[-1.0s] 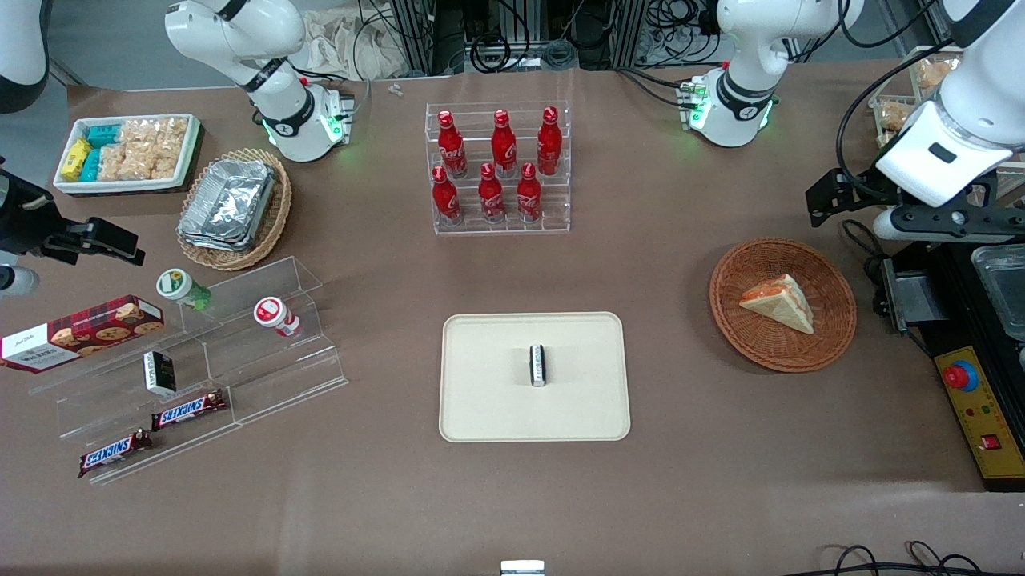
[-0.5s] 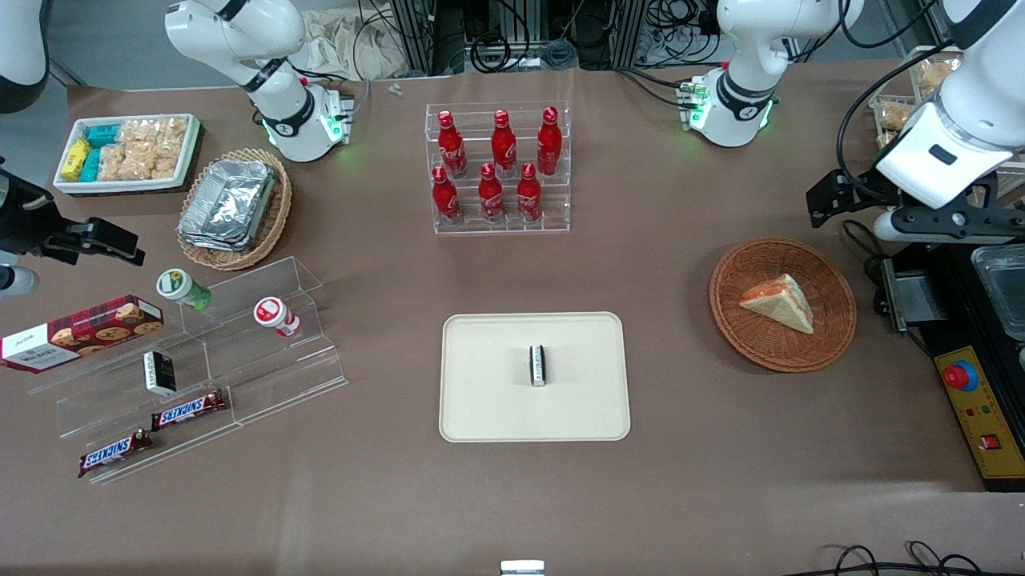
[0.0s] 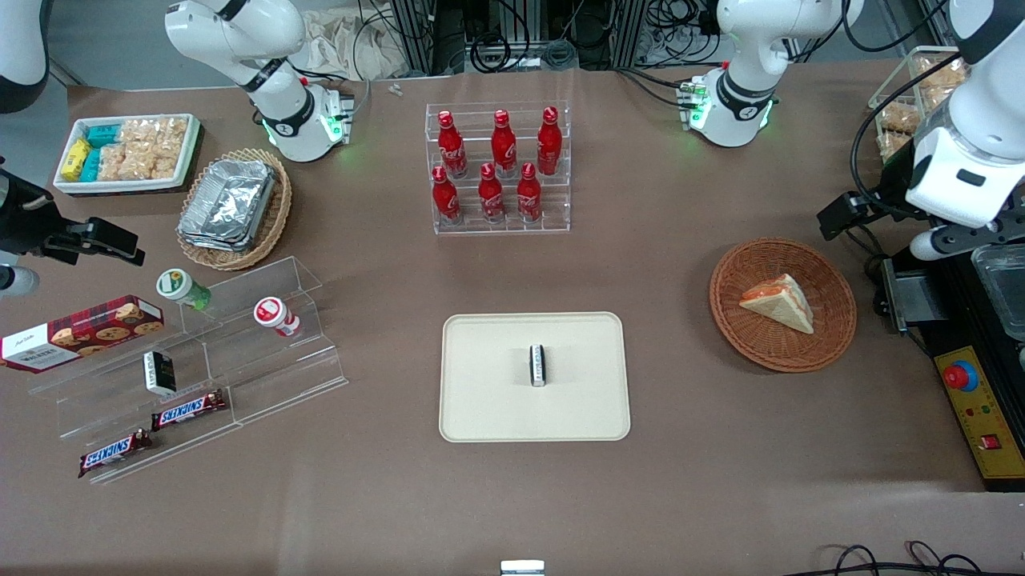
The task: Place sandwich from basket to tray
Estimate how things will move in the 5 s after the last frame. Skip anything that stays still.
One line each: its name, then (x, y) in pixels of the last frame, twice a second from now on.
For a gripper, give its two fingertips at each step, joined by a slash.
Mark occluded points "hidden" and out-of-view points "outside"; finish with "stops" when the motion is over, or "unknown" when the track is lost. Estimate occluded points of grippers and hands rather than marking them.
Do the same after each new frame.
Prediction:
triangular sandwich: (780, 302) (780, 302) (780, 302) (780, 302) (780, 302) (780, 302) (781, 307) (781, 313) (767, 293) (706, 306) (665, 317)
gripper: (826, 236)/(888, 219) (859, 232)/(908, 201) (849, 251)/(883, 214) (807, 280)/(834, 244) (786, 308)/(808, 272) (776, 311)/(796, 275) (769, 318)/(785, 288) (775, 318)/(782, 305) (762, 286)/(770, 280) (695, 279)/(706, 279) (648, 287)/(659, 288)

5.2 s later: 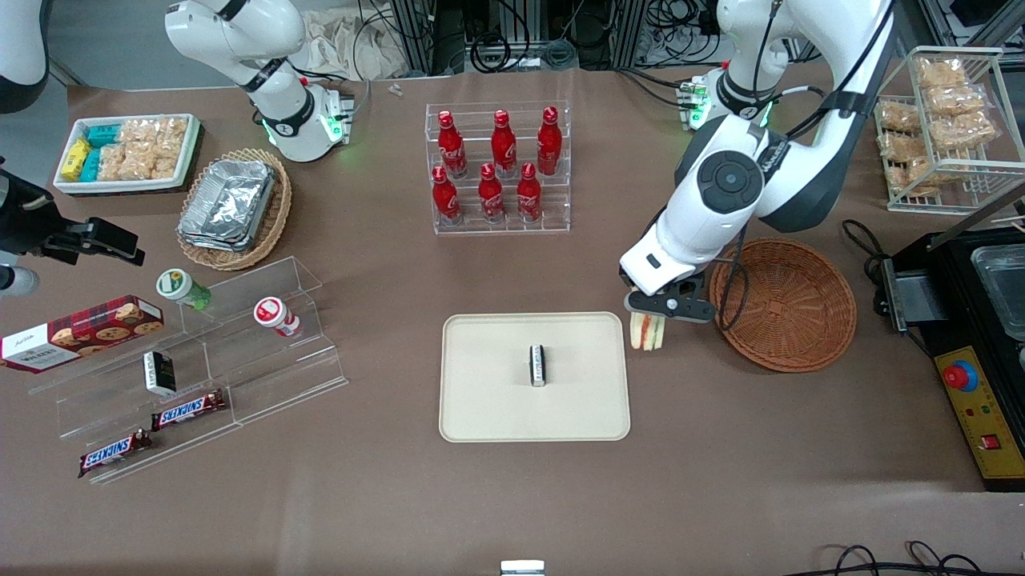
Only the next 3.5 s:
triangular sandwich: (647, 322) (631, 344) (611, 366) (606, 371) stops
gripper: (641, 291)/(652, 293) (625, 315)/(635, 317) (604, 342)/(613, 343) (599, 350)/(609, 351) (587, 353)/(613, 356) (582, 356)/(626, 361) (619, 294)/(673, 296) (747, 241)/(811, 236)

